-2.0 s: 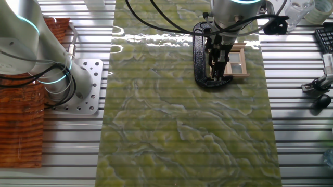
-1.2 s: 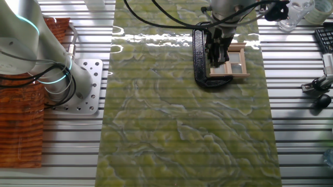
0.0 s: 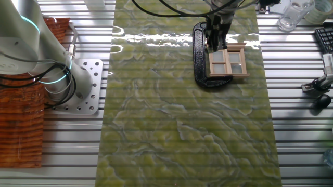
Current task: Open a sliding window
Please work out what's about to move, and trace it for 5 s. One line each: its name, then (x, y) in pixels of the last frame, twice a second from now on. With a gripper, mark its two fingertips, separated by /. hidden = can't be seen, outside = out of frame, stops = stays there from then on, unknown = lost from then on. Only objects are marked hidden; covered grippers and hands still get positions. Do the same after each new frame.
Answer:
gripper: (211, 51)/(211, 51) (211, 52)/(211, 52) (211, 52)/(211, 52) (211, 52)/(211, 52) (210, 53)/(210, 53) (213, 56)/(213, 56) (221, 53)/(221, 53) (222, 55)/(222, 55) stops

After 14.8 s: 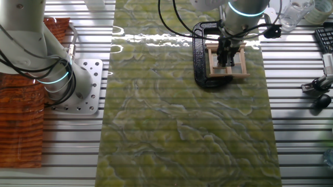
gripper: (221, 65)/(221, 65) (221, 63)/(221, 63) (220, 58)/(220, 58) (222, 54)/(222, 54) (222, 54)/(222, 54) (222, 53)/(222, 53) (223, 53)/(223, 53) (223, 53)/(223, 53) (222, 53)/(222, 53) (220, 49)/(220, 49) (220, 51)/(220, 51)

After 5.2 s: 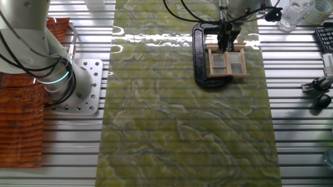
wood-framed sliding window sash: (219, 61) (219, 61) (219, 61) (219, 63) (219, 63) (219, 64) (219, 64) (219, 66) stops
gripper: (220, 52)/(220, 52) (219, 52)/(219, 52) (219, 53)/(219, 53) (220, 55)/(220, 55) (220, 55)/(220, 55) (221, 56)/(221, 56) (221, 57)/(221, 57) (221, 58)/(221, 58) stops

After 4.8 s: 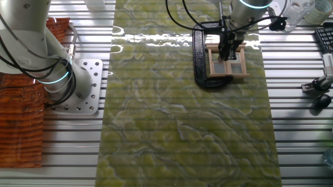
gripper: (221, 60)/(221, 60) (221, 60)/(221, 60) (222, 56)/(222, 56) (224, 52)/(224, 52) (225, 50)/(225, 50) (226, 50)/(226, 50) (226, 50)/(226, 50) (231, 56)/(231, 56) stops

